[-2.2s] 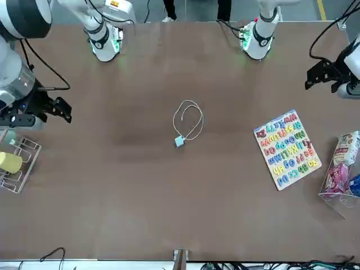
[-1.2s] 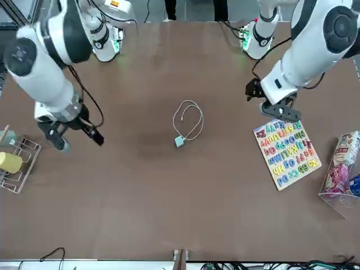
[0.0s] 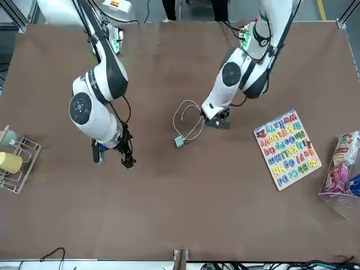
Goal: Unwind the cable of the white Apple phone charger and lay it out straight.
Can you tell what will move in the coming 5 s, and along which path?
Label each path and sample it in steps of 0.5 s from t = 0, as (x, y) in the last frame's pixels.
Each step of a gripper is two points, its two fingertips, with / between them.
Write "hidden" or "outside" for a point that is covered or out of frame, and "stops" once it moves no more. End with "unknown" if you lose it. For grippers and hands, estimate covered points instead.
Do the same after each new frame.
left gripper: (129, 167)/(100, 163) (129, 167)/(100, 163) (129, 167)/(99, 163) (128, 168)/(99, 164) (128, 168)/(99, 164) (129, 169)/(100, 165) (131, 167)/(103, 164) (135, 164)/(108, 163) stops
right gripper: (204, 121)/(215, 125) (199, 125)/(210, 128) (197, 128)/(207, 130) (197, 129)/(207, 132) (197, 129)/(207, 132) (196, 128)/(204, 130) (195, 127)/(203, 129) (196, 125)/(201, 126) stops

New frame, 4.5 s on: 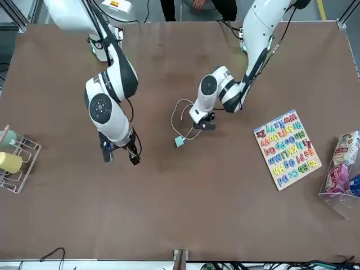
white phone charger with cable: (186, 123) (186, 123) (187, 123) (188, 123) (189, 122) (190, 121) (188, 118) (185, 110) (182, 101) (181, 96) (181, 94)
left gripper: (136, 164)/(109, 163) (136, 164)/(109, 163) (136, 164)/(109, 163) (139, 163)/(113, 162) (144, 162)/(119, 161) (147, 160)/(123, 160) (151, 160)/(127, 161) (157, 159)/(135, 161) (163, 158)/(141, 161) (165, 157)/(143, 162) (175, 152)/(156, 160)
right gripper: (197, 124)/(200, 125) (197, 124)/(200, 125) (199, 123)/(202, 124) (201, 120)/(203, 121) (202, 117)/(205, 118) (204, 113)/(207, 114) (202, 102)/(205, 103) (195, 76)/(197, 76) (187, 51)/(189, 51) (182, 37)/(184, 37) (183, 35)/(186, 35)

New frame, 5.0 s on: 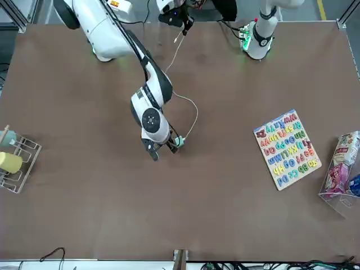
white phone charger with cable: (181, 94) (180, 93) (180, 92) (180, 91) (180, 91) (180, 91) (180, 91) (180, 91) (179, 92) (177, 97) (175, 101)
left gripper: (175, 152)/(156, 160) (180, 148)/(163, 156) (186, 145)/(170, 151) (187, 145)/(172, 150) (186, 147)/(172, 151) (185, 149)/(171, 152) (183, 149)/(171, 152) (182, 149)/(171, 152) (181, 150)/(171, 153) (178, 156)/(169, 161) (175, 162)/(168, 168)
right gripper: (183, 35)/(186, 35) (184, 32)/(186, 32) (184, 28)/(187, 28) (185, 26)/(187, 26) (185, 25)/(188, 25) (186, 24)/(188, 24) (186, 24)/(188, 24) (186, 24)/(188, 24) (186, 25)/(188, 25) (186, 27)/(188, 27) (186, 30)/(188, 30)

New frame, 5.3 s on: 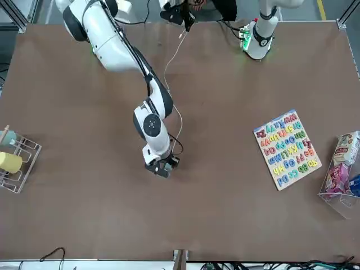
white phone charger with cable: (174, 104) (172, 110) (170, 115) (170, 118) (170, 119) (171, 121) (171, 120) (175, 125) (179, 129) stops
left gripper: (174, 166)/(166, 172) (169, 177)/(161, 182) (166, 186)/(159, 191) (165, 191)/(157, 195) (165, 192)/(157, 196) (165, 192)/(157, 196) (165, 195)/(153, 200) (152, 197)/(140, 206) (138, 199)/(127, 211) (119, 190)/(104, 206) (99, 176)/(78, 196)
right gripper: (186, 31)/(188, 31) (187, 33)/(189, 33) (187, 32)/(189, 32) (187, 33)/(189, 33) (187, 35)/(190, 35) (188, 39)/(190, 39) (187, 35)/(189, 35) (184, 34)/(191, 36) (182, 33)/(192, 37) (197, 60)/(207, 61) (214, 87)/(226, 86)

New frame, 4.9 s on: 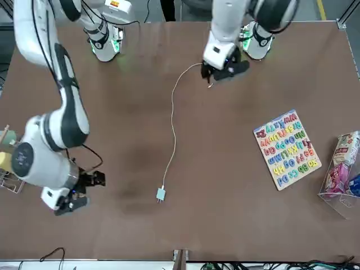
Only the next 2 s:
left gripper: (104, 183)/(86, 202) (76, 150)/(48, 168) (61, 125)/(24, 133) (65, 128)/(31, 133) (65, 124)/(29, 128)
right gripper: (208, 82)/(219, 80) (237, 104)/(254, 107) (267, 125)/(290, 137) (285, 123)/(311, 133) (303, 100)/(330, 105)

